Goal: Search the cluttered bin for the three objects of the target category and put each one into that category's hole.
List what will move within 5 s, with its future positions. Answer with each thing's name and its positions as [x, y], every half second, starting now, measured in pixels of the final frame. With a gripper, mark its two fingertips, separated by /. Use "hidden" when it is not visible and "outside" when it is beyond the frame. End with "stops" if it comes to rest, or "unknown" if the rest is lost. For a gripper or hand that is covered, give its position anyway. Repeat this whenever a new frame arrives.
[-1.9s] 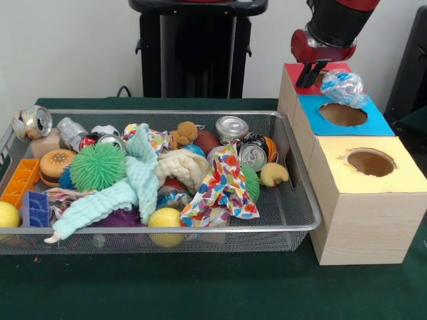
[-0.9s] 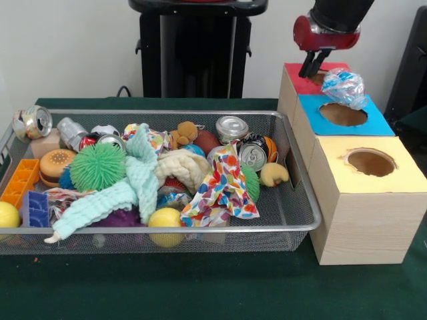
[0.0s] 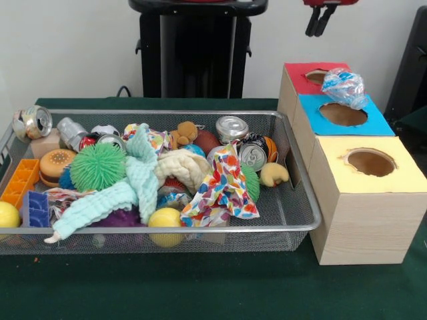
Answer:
gripper: [311, 39]/[311, 39] [319, 30]/[319, 30] [329, 38]/[329, 38] [327, 50]/[327, 50] [319, 64]/[319, 64] [324, 65]/[324, 65] [334, 62]/[334, 62] [338, 67]/[338, 67] [346, 65]/[346, 65] [356, 52]/[356, 52] [359, 48]/[359, 48]

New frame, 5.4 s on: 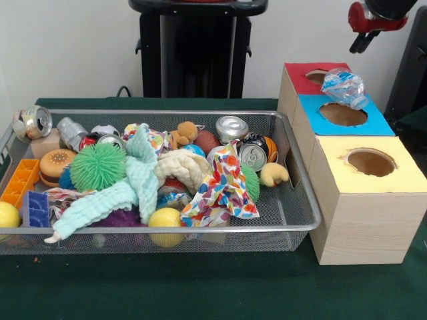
crushed clear plastic bottle: [344, 87] [344, 87] [344, 87] [344, 87] [344, 87] [344, 87] [344, 87] [344, 88] [345, 92] [344, 109] hidden
gripper: [353, 55]/[353, 55] [351, 57]/[351, 57] [349, 60]/[349, 60] [341, 69]/[341, 69] [341, 71]/[341, 71] [341, 75]/[341, 75] [342, 77]/[342, 77] [341, 79]/[341, 79] [338, 86]/[338, 86] [333, 96]/[333, 96] [339, 103]/[339, 103]

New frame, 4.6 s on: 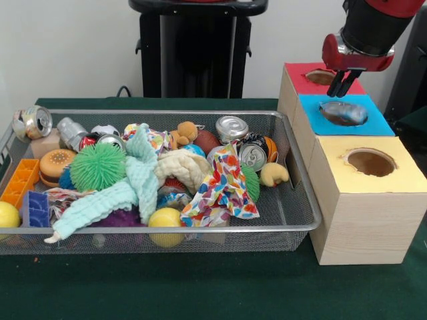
gripper: [332, 98]/[332, 98] [340, 104]/[340, 104] [327, 90]/[327, 90] [221, 44]/[221, 44] [122, 82]/[122, 82] [126, 129]/[126, 129] [158, 141]/[151, 141] [153, 144]/[121, 142] [149, 161]/[118, 160] [179, 169]/[149, 170] [188, 176]/[160, 177]

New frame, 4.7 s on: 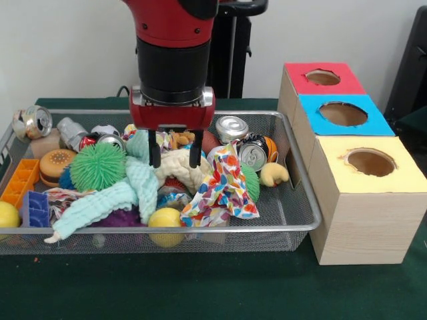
gripper: [184, 167]/[155, 168] [190, 181]/[163, 182] [192, 187]/[169, 189] [176, 194]/[167, 194] [168, 197]/[168, 197] [168, 174]/[168, 174] [163, 98]/[163, 98] [162, 87]/[142, 85] [161, 111]/[129, 108] [173, 125]/[141, 123] [182, 150]/[152, 150]

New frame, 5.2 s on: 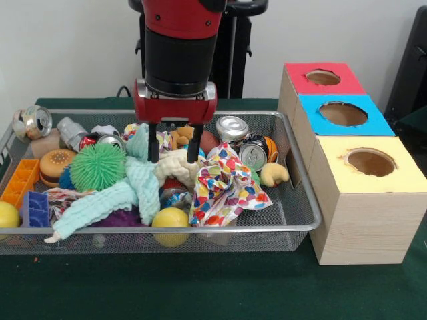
crumpled polka-dot paper: [226, 188] [228, 188] [238, 188] [244, 188] stops
gripper: [183, 161]/[154, 161] [186, 177]/[159, 178] [189, 197]/[164, 199] [189, 211]/[164, 213] [184, 211]/[169, 213] [179, 211]/[179, 211] [180, 189]/[180, 189] [175, 120]/[175, 120] [174, 86]/[151, 83] [162, 99]/[131, 96] [172, 130]/[141, 128]

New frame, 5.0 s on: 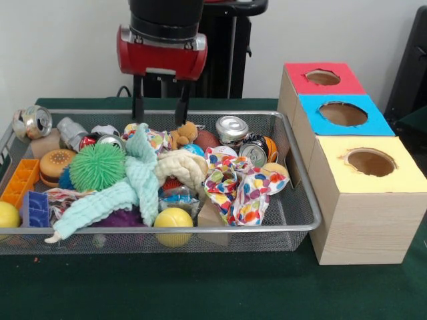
crushed clear plastic bottle: [178, 201] [178, 201] [178, 201] [178, 201] [177, 201] [174, 201] [173, 199] [172, 194] [162, 150] [150, 63] [172, 38]
crumpled polka-dot paper: [243, 187] [243, 187] [243, 187] [244, 188] [247, 189] [248, 189] [248, 189] [248, 189] [250, 191] [254, 197] [254, 197]
gripper: [167, 120]/[136, 118] [186, 153]/[158, 153] [199, 165]/[172, 166] [198, 184]/[173, 186] [191, 203]/[167, 206] [186, 210]/[162, 212] [184, 210]/[168, 212] [185, 209]/[170, 211] [178, 168]/[166, 168] [160, 70]/[148, 68] [171, 43]/[159, 40]

